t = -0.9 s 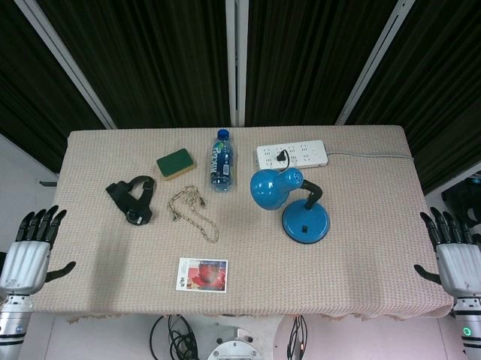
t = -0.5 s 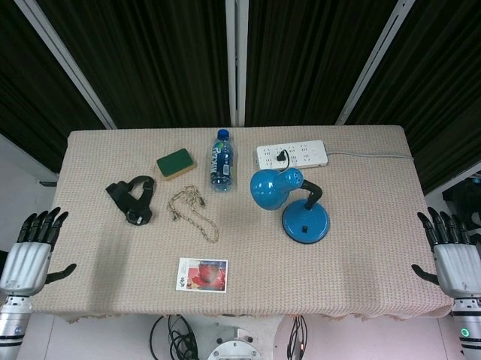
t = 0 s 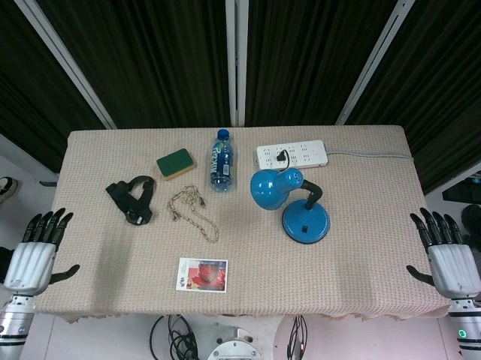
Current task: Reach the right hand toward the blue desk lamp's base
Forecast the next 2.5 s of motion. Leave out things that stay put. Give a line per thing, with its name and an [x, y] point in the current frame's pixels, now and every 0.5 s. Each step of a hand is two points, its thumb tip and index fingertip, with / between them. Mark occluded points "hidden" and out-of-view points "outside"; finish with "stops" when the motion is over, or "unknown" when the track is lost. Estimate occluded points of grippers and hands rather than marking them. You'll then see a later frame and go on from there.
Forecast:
right robot hand: [407, 267]/[411, 214] [389, 268]/[389, 216] [354, 255]/[340, 225] [334, 251]/[319, 226] [325, 253]/[307, 229] [321, 256]/[304, 229]

